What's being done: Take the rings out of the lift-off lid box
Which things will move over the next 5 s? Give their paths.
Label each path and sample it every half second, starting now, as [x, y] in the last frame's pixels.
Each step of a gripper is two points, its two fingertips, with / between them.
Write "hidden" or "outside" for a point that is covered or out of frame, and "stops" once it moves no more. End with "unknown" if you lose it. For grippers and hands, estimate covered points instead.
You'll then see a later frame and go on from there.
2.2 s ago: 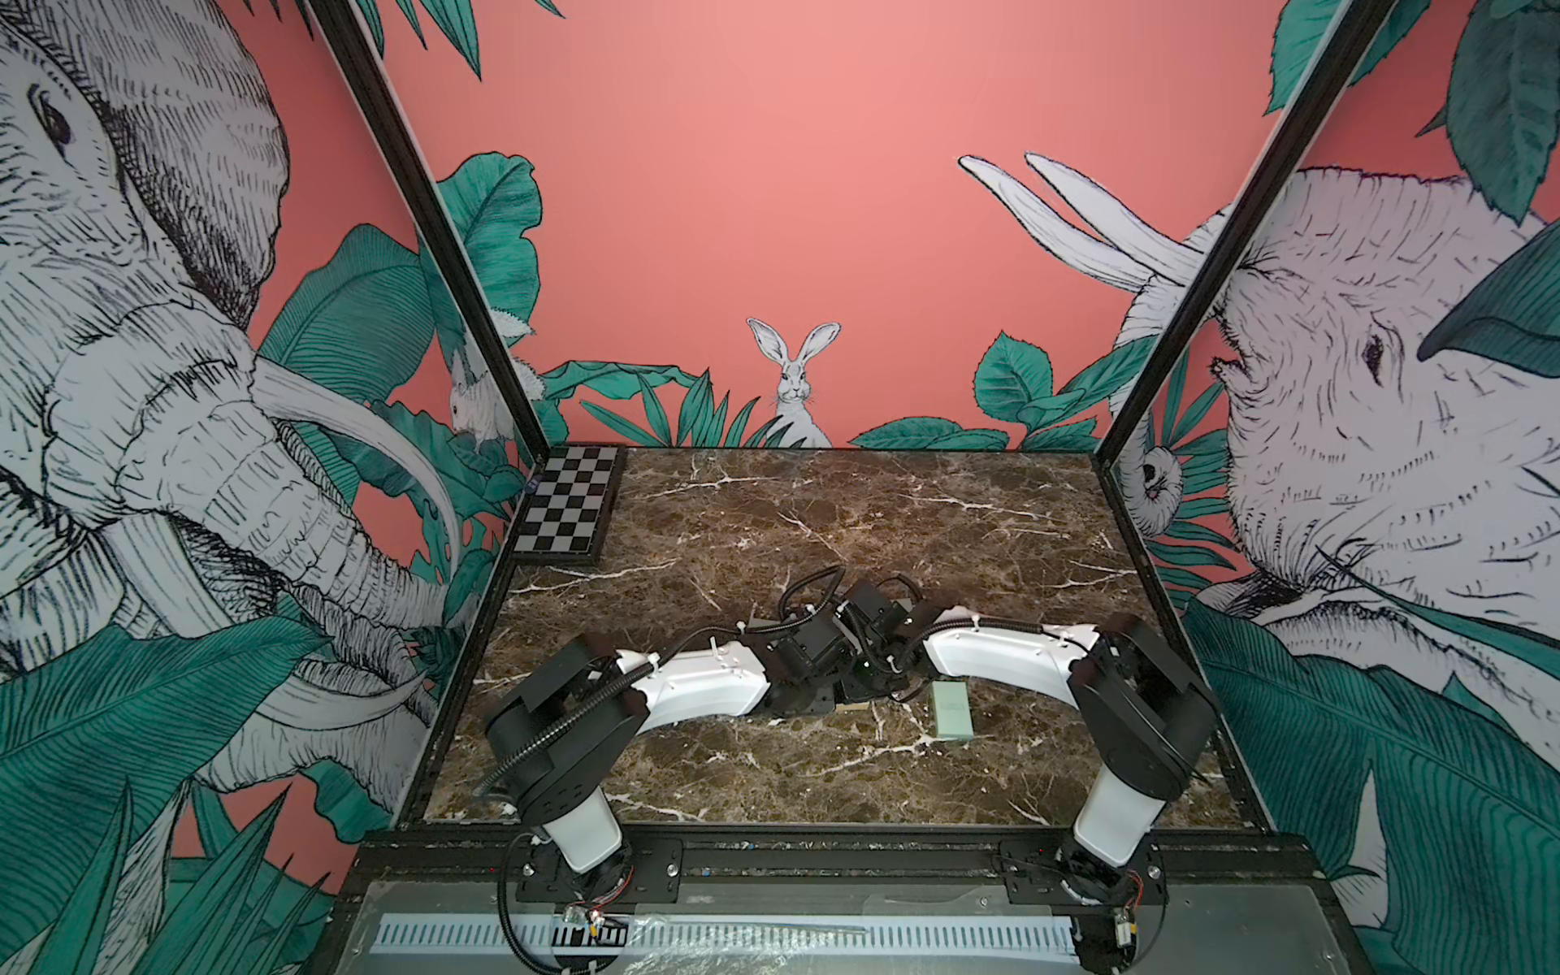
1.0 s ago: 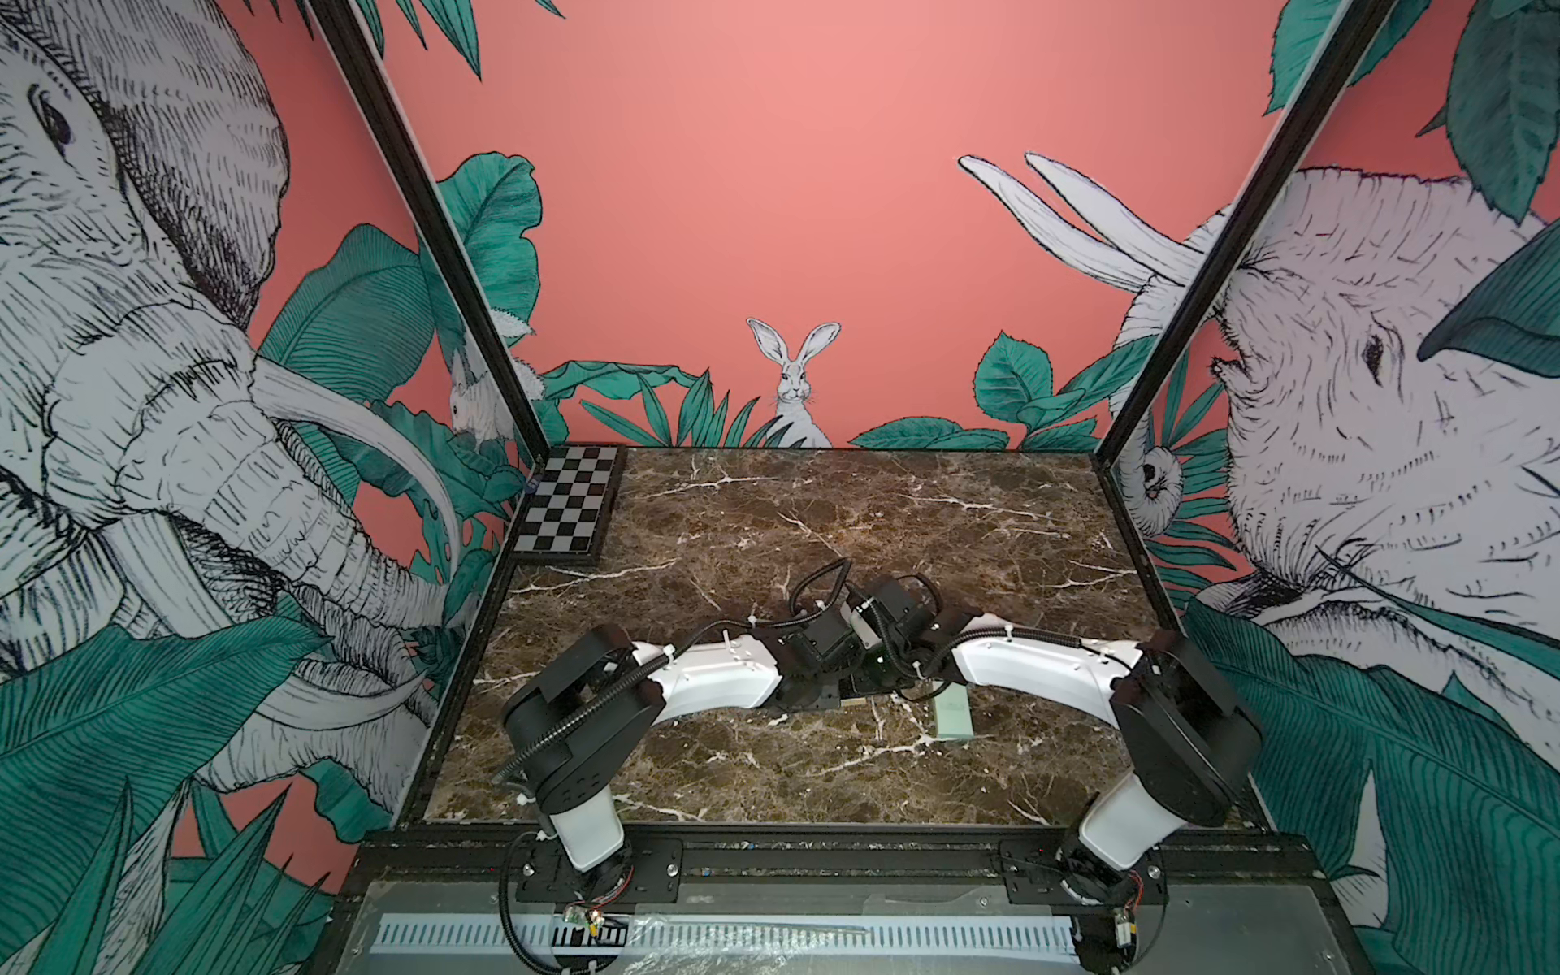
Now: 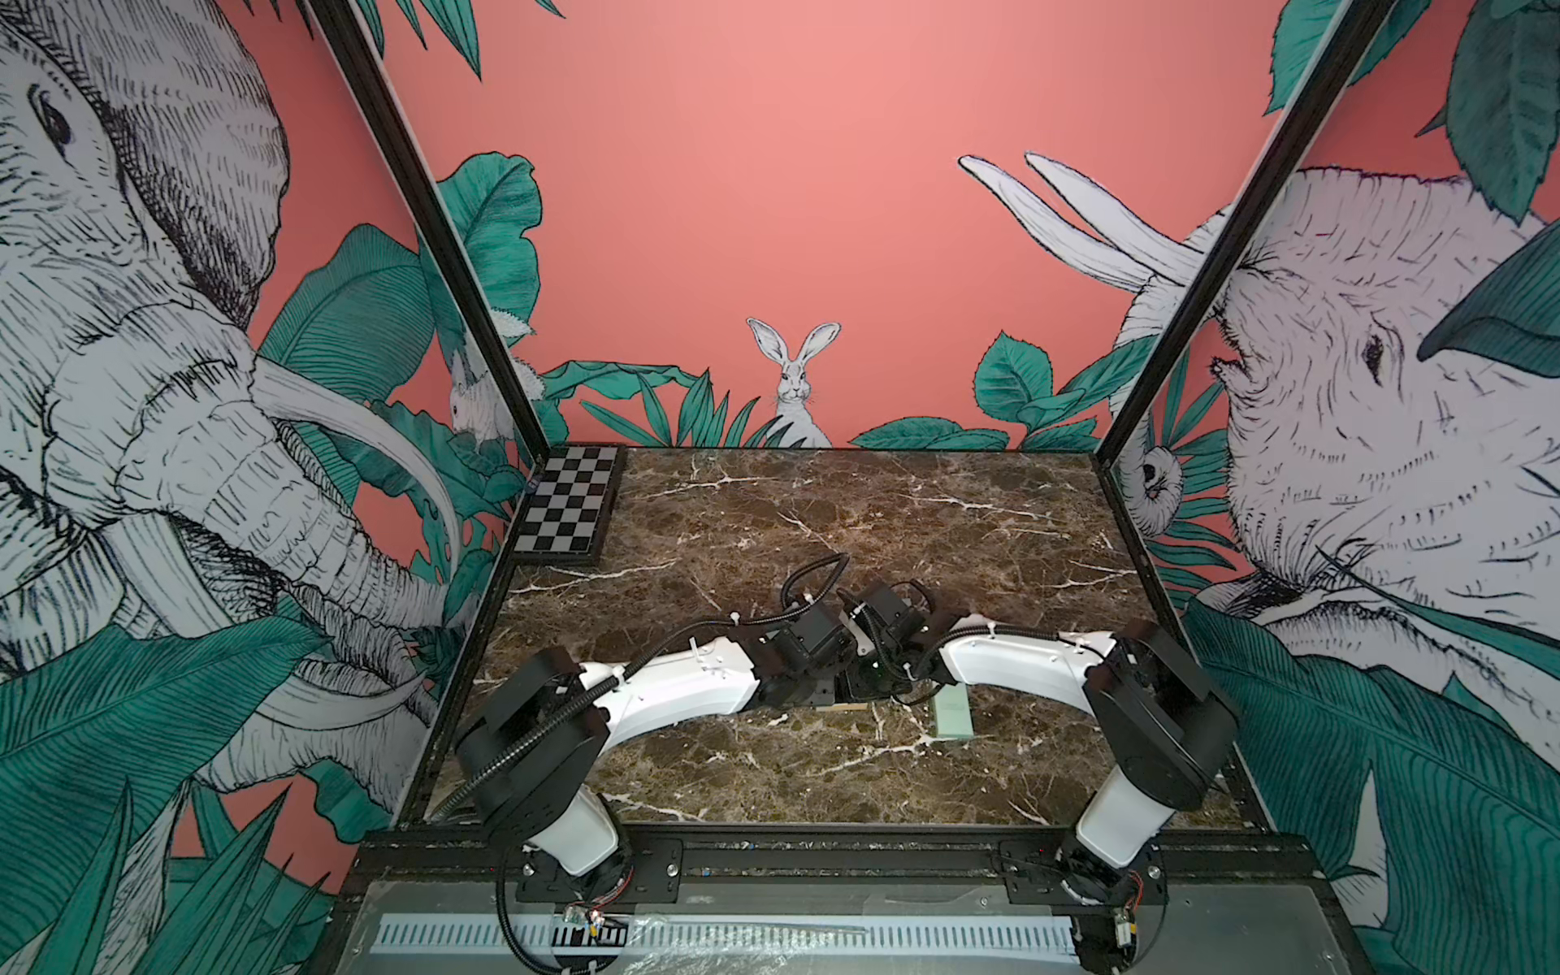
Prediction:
robot's left gripper: [800, 686]/[827, 684] [807, 695]/[831, 694] [815, 694]/[835, 692] [813, 691]/[835, 689] [783, 689]/[829, 686] [758, 687]/[807, 683] [738, 671]/[787, 673] [731, 662]/[781, 666] [729, 660]/[778, 664] [727, 661]/[776, 665] [751, 661]/[799, 666]
robot's right gripper: [841, 693]/[843, 693] [842, 692]/[844, 692] [841, 684]/[844, 684] [863, 667]/[865, 667] [882, 682]/[886, 682] [875, 678]/[892, 678] [824, 678]/[839, 676] [817, 693]/[830, 690] [821, 700]/[829, 697] [832, 687]/[832, 687] [837, 690]/[837, 690]

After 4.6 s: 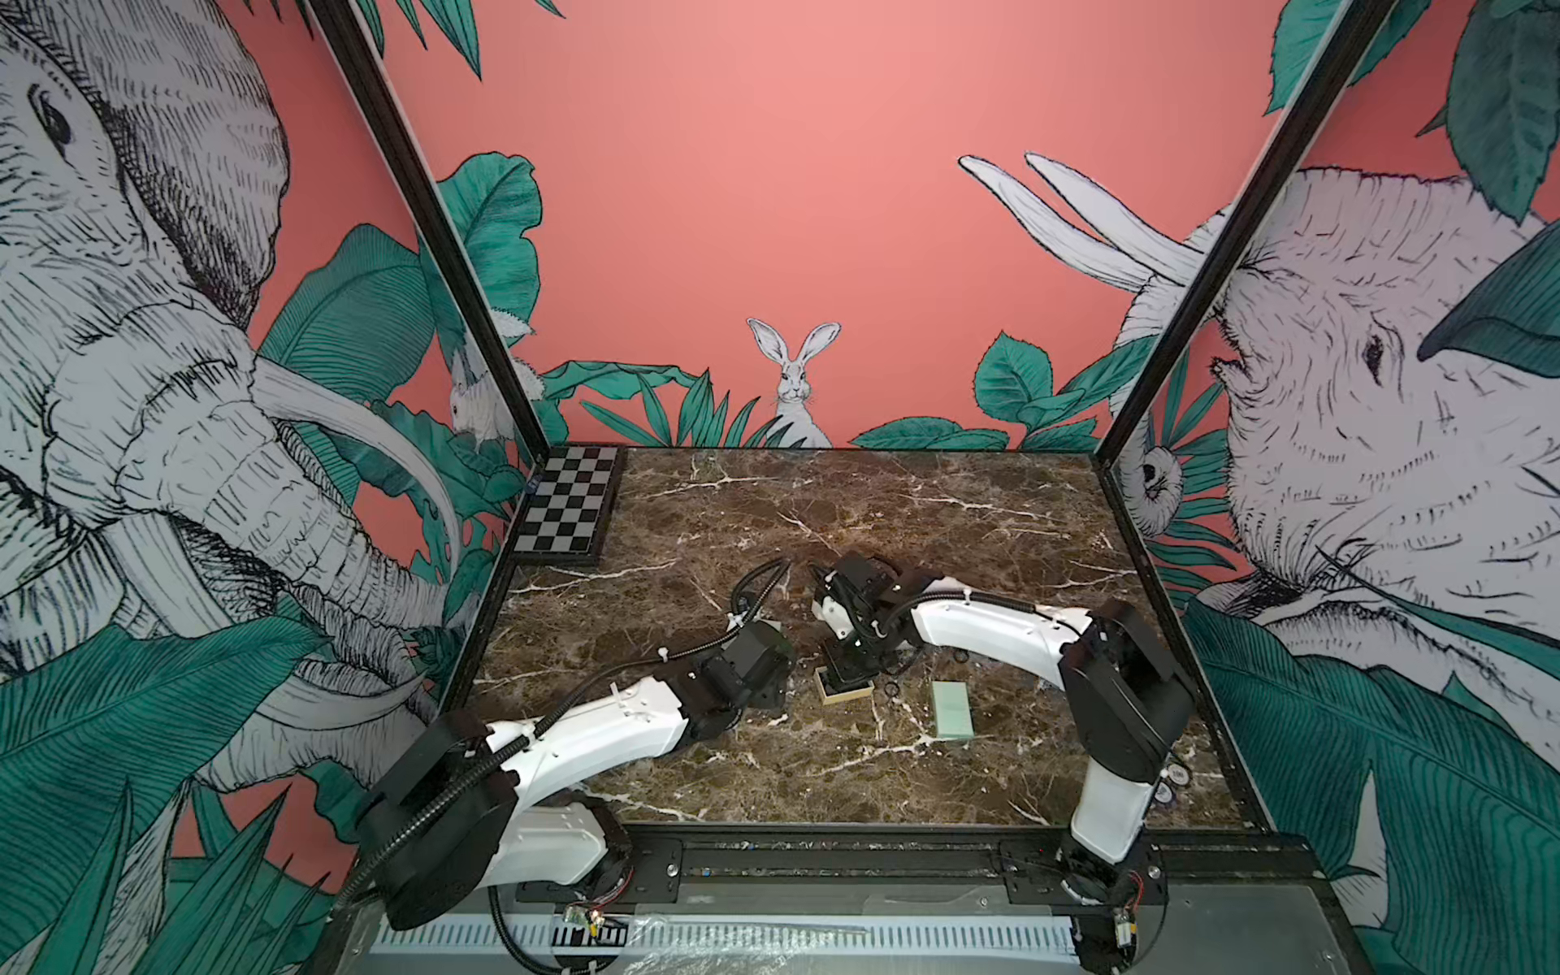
robot's left gripper: [728, 662]/[777, 666] [760, 661]/[807, 666] [797, 675]/[836, 676] [793, 674]/[830, 677] [793, 674]/[832, 679] [783, 671]/[825, 672] [787, 667]/[818, 663] [806, 656]/[824, 652] [818, 651]/[826, 649] stops

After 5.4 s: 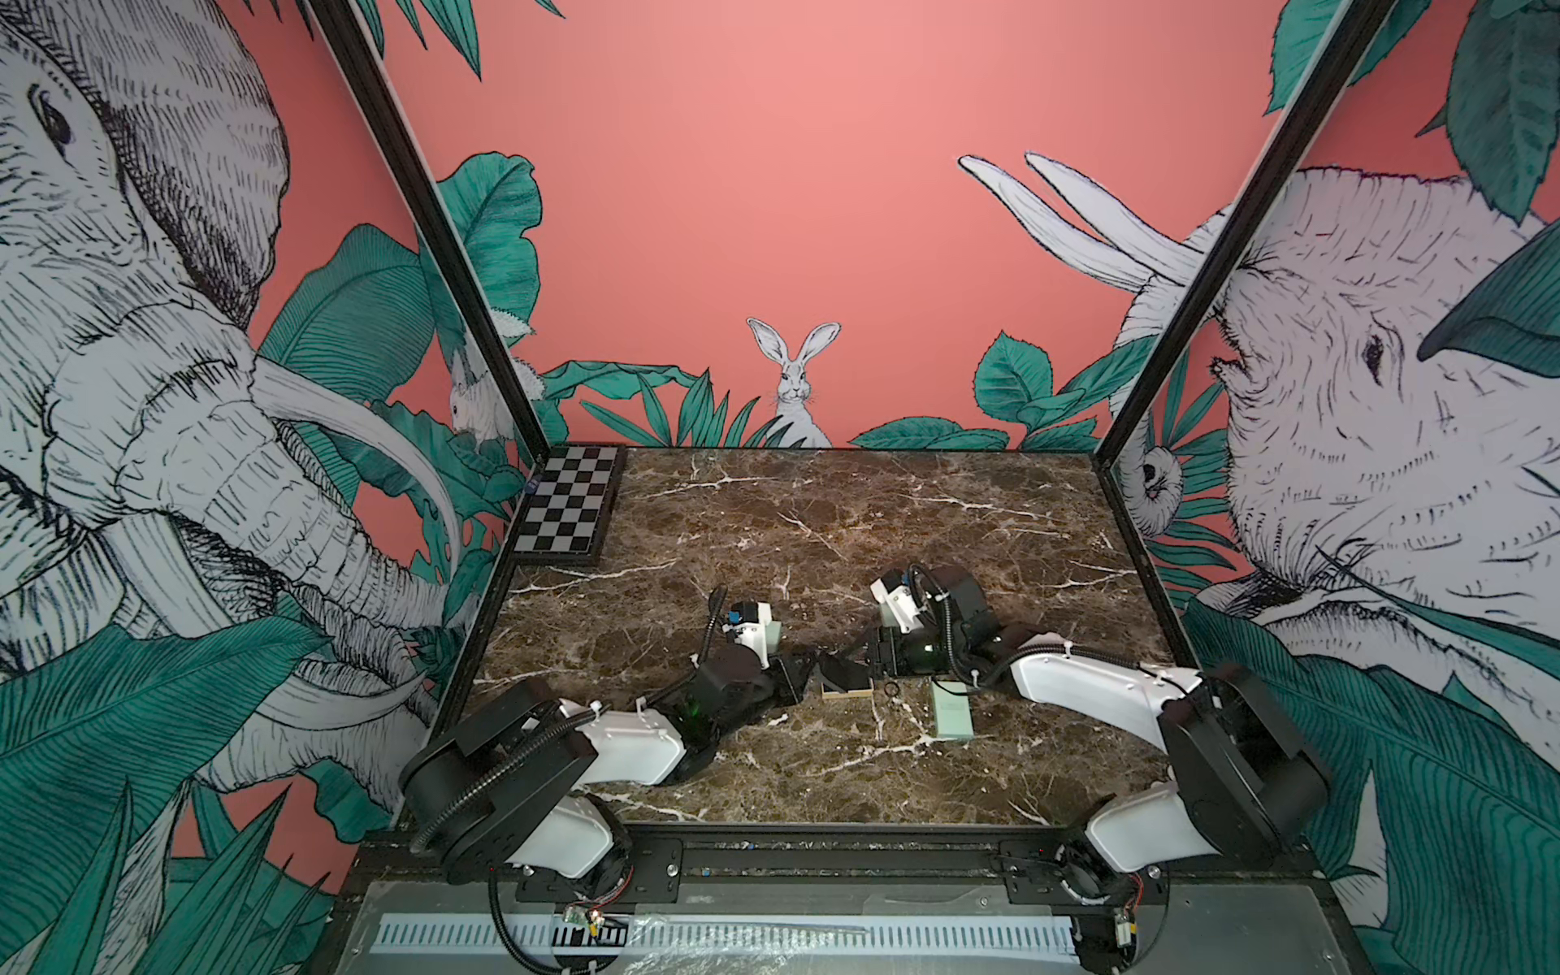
robot's left gripper: [812, 657]/[814, 657] [807, 662]/[820, 659] [788, 657]/[808, 655] [772, 661]/[795, 659] [765, 666]/[787, 664] [761, 666]/[784, 665] [756, 670]/[778, 668] stops
robot's right gripper: [841, 662]/[863, 663] [828, 677]/[857, 671] [844, 686]/[870, 677] [845, 697]/[860, 691] [851, 684]/[865, 678] [852, 674]/[866, 668] [843, 672]/[857, 666] [842, 661]/[855, 655] [839, 685]/[851, 680] [840, 676]/[859, 666] [833, 664]/[856, 654]

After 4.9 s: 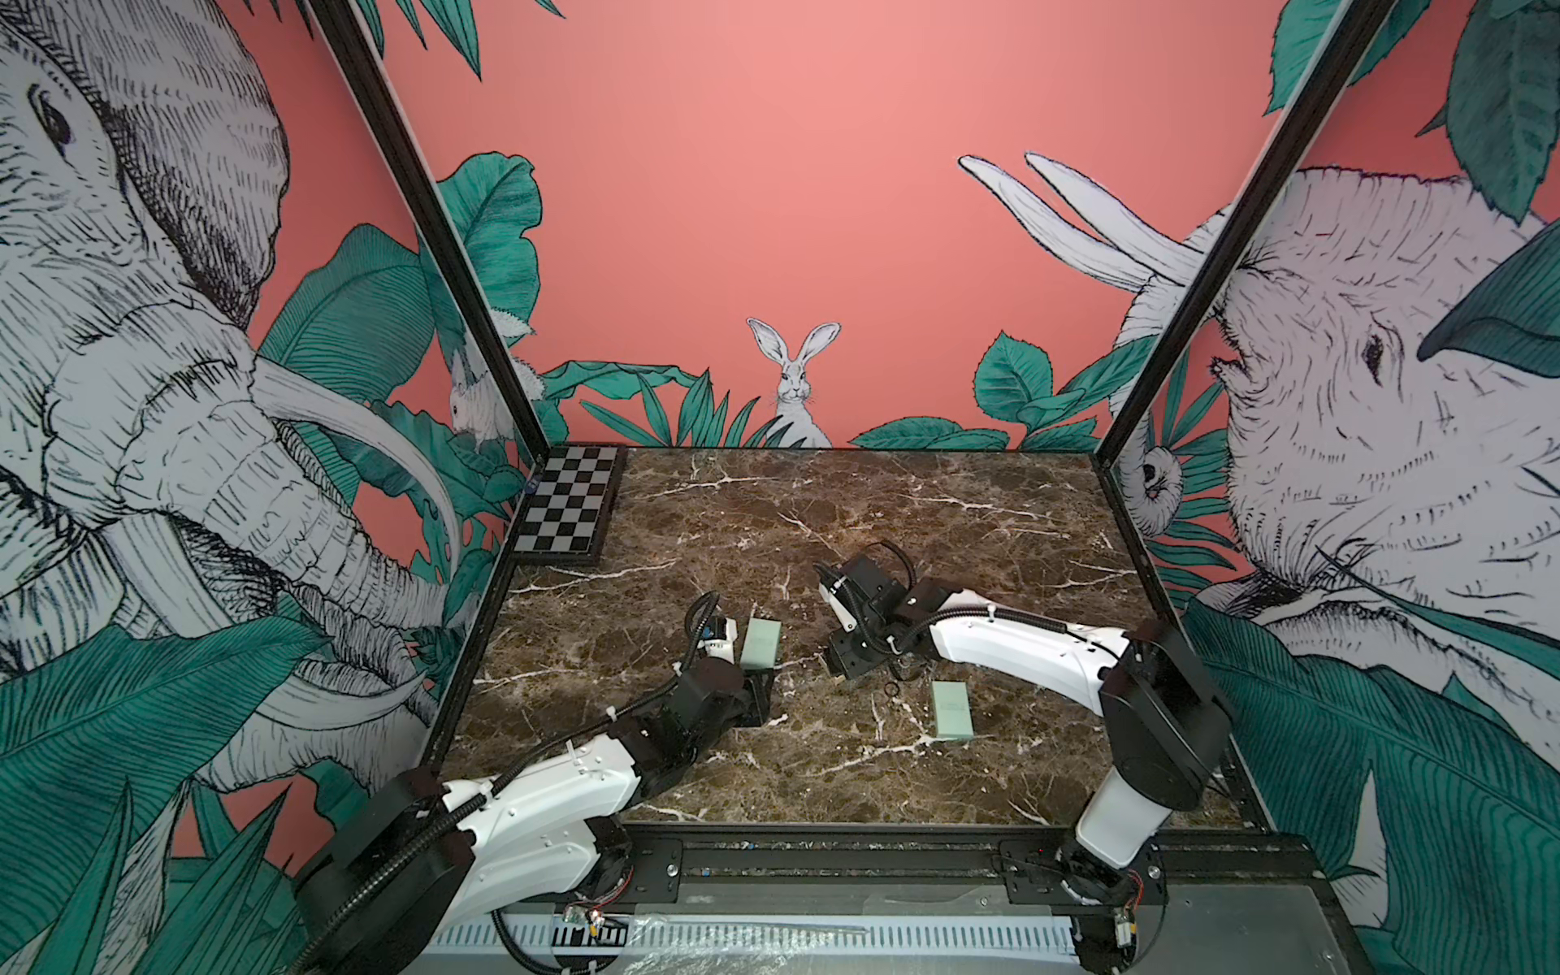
robot's left gripper: [749, 676]/[772, 673] [744, 677]/[767, 675] [744, 677]/[767, 675] [743, 681]/[767, 679] [749, 685]/[773, 684] [752, 685]/[776, 683] [754, 685]/[778, 683] [753, 685]/[783, 684] [767, 658]/[813, 660] [795, 627]/[843, 632] [814, 612]/[860, 612]
robot's right gripper: [833, 660]/[855, 650] [837, 672]/[855, 662] [844, 663]/[849, 660] [843, 655]/[848, 652] [844, 649]/[845, 648] [839, 652]/[842, 650] [831, 656]/[854, 641] [860, 649]/[892, 633] [939, 702]/[998, 689] [934, 718]/[987, 713] [931, 710]/[971, 709]

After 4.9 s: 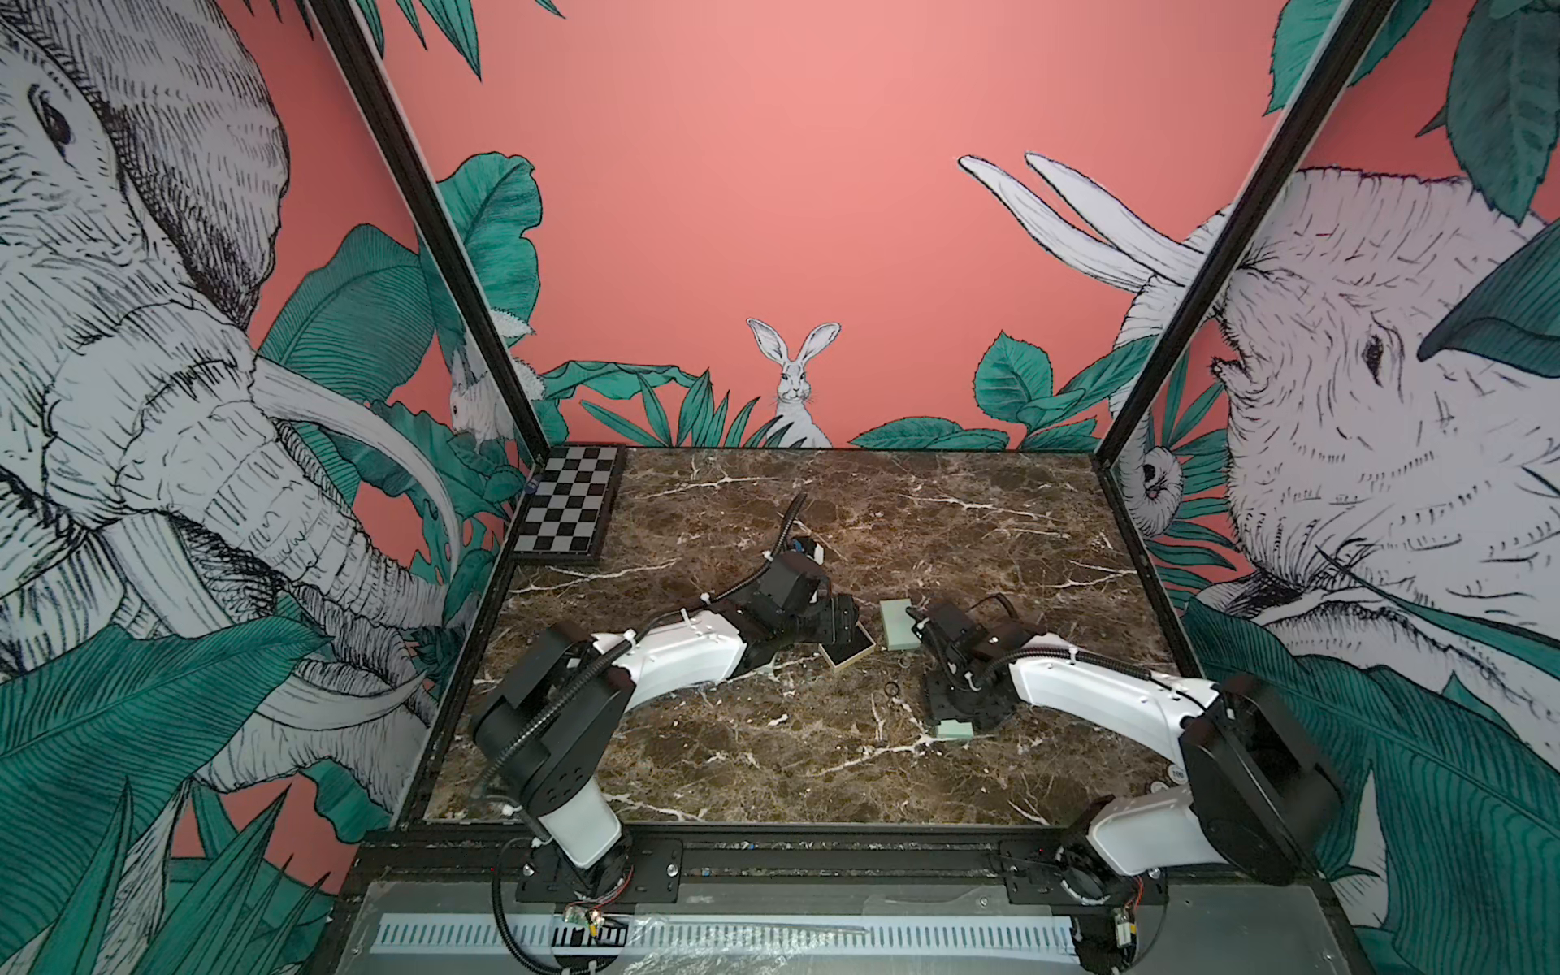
mint green box lid: [953, 709] [957, 709] [952, 692] [944, 681] [929, 665] [899, 652] [876, 653] stops
robot's left gripper: [811, 612]/[857, 612] [826, 622]/[870, 617] [826, 632]/[871, 622] [827, 644]/[872, 632] [847, 670]/[891, 657] [802, 620]/[853, 614] [746, 628]/[803, 624] [740, 637]/[797, 634] stops
robot's right gripper: [930, 709]/[971, 708] [939, 716]/[970, 716] [936, 698]/[965, 699] [925, 686]/[954, 689] [906, 668]/[935, 672] [880, 661]/[908, 663] [855, 663]/[883, 663] stops

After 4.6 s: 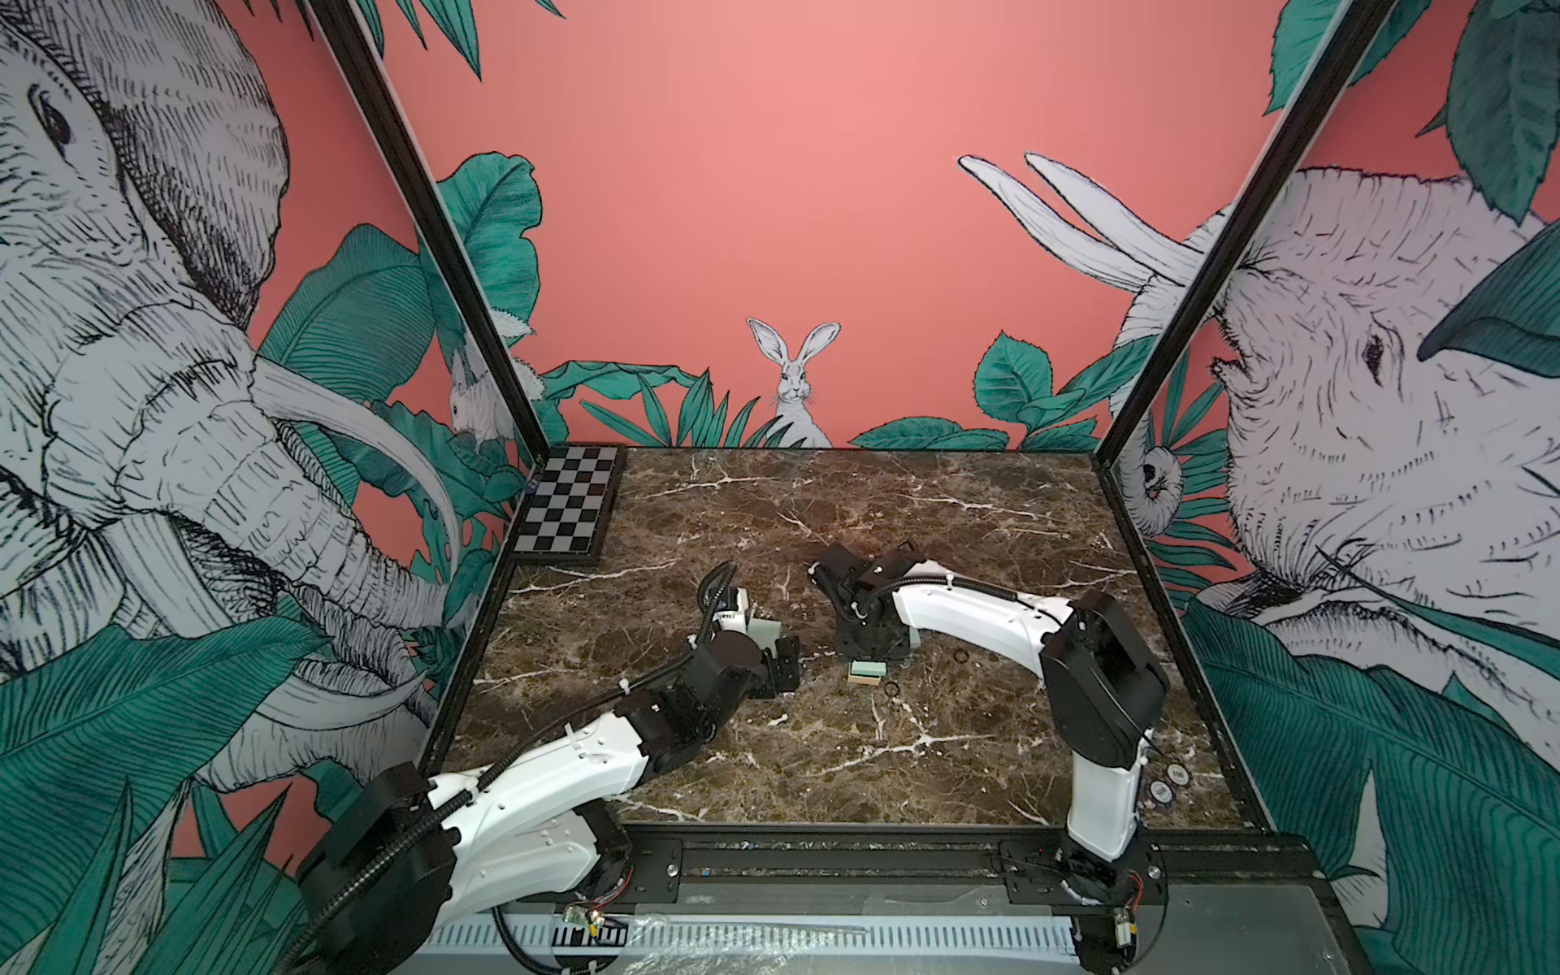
robot's left gripper: [740, 644]/[796, 640] [741, 644]/[797, 640] [744, 648]/[800, 644] [748, 650]/[803, 645] [751, 650]/[805, 645] [751, 650]/[805, 645] [750, 651]/[805, 646] [748, 653]/[802, 648] [726, 652]/[783, 646] [648, 642]/[707, 624] [642, 651]/[702, 633]
robot's right gripper: [852, 654]/[880, 657] [847, 659]/[876, 663] [845, 659]/[873, 663] [845, 659]/[873, 662] [842, 659]/[875, 663] [845, 657]/[881, 661] [852, 653]/[866, 653] [854, 666]/[862, 667] [837, 656]/[874, 655] [758, 642]/[800, 639] [739, 642]/[781, 640]

